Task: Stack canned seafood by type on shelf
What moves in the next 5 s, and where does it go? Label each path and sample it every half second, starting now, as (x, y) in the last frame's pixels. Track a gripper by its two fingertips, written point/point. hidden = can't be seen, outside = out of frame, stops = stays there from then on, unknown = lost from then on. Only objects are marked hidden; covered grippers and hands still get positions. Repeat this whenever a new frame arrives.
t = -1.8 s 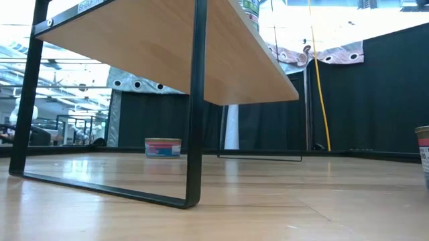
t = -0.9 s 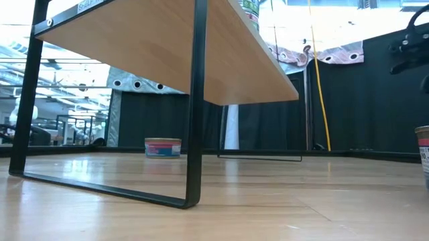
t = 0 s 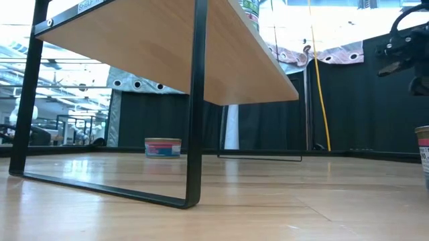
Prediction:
right gripper: outside outside outside outside (427, 139)/(424, 137) (412, 159)/(407, 156) (391, 163)/(387, 161) outside outside outside outside

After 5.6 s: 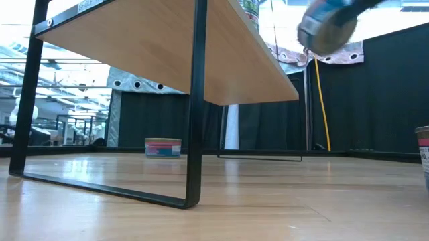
blue seafood can: (326, 26) (290, 54) (282, 62) (283, 67) (284, 72) (282, 74) (277, 75) (273, 76) stops
pink and blue seafood can: (163, 148) (163, 148) (163, 148) (163, 148) (163, 148) (163, 148) (163, 148) (163, 148) (163, 148) (166, 148) (151, 141)
left gripper: outside outside outside outside outside outside outside outside (141, 105)/(148, 104) (147, 133)/(152, 132) (136, 147)/(142, 146)
right gripper: (334, 23)/(320, 7) (292, 54)/(284, 36) (282, 62)/(276, 46) (295, 61)/(288, 48) (308, 59)/(300, 50) (315, 58)/(308, 51) (318, 57)/(313, 52) (321, 56)/(317, 53) (326, 40)/(323, 37) (326, 34)/(323, 31) (325, 34)/(322, 31)

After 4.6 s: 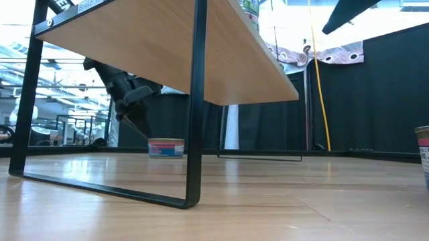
pink and blue seafood can: (166, 148) (147, 139) (143, 139) (140, 139) (140, 139) (140, 139) (138, 139) (135, 130) hidden hidden hidden
left gripper: (149, 140)/(153, 139) (133, 149)/(139, 147) (128, 117)/(135, 116) (123, 95)/(134, 92) (121, 113)/(144, 103) (120, 128)/(154, 116) (124, 136)/(154, 127) (127, 130)/(149, 123) outside outside outside
right gripper: (326, 34)/(322, 31) (325, 34)/(322, 31) (324, 33)/(320, 30) (323, 33)/(319, 29) (326, 34)/(322, 31) (324, 33)/(321, 29) (325, 32)/(321, 29) (318, 28)/(315, 25) outside outside outside

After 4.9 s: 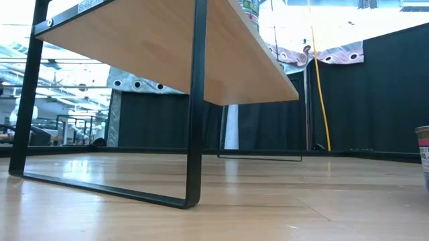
pink and blue seafood can: hidden hidden hidden hidden hidden hidden (277, 28) (273, 38) (269, 50) (267, 57) (267, 57)
right gripper: outside outside outside outside outside outside (279, 33)/(272, 15) (279, 38)/(269, 21) (279, 44)/(265, 30) (294, 30)/(277, 27) outside

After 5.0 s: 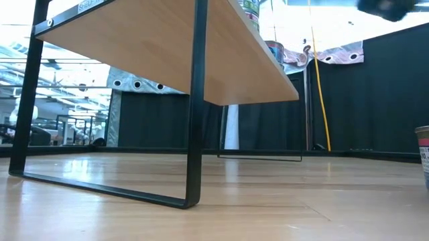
pink and blue seafood can: (426, 157) (426, 157) (426, 157) (428, 152) hidden hidden hidden hidden hidden hidden (321, 9)

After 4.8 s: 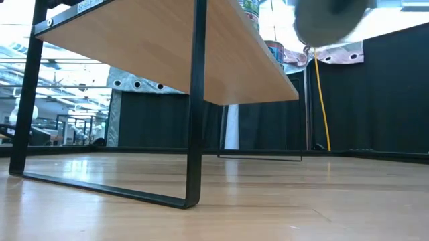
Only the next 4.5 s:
pink and blue seafood can: (330, 9) (307, 8) (283, 7) (270, 22) (267, 27) (267, 29) (265, 35) stops
right gripper: (332, 11)/(318, 0) (310, 12)/(297, 0) (287, 13)/(276, 0) (273, 30)/(265, 7) (273, 32)/(264, 11) (275, 21)/(265, 9) (273, 28)/(265, 20) outside outside outside

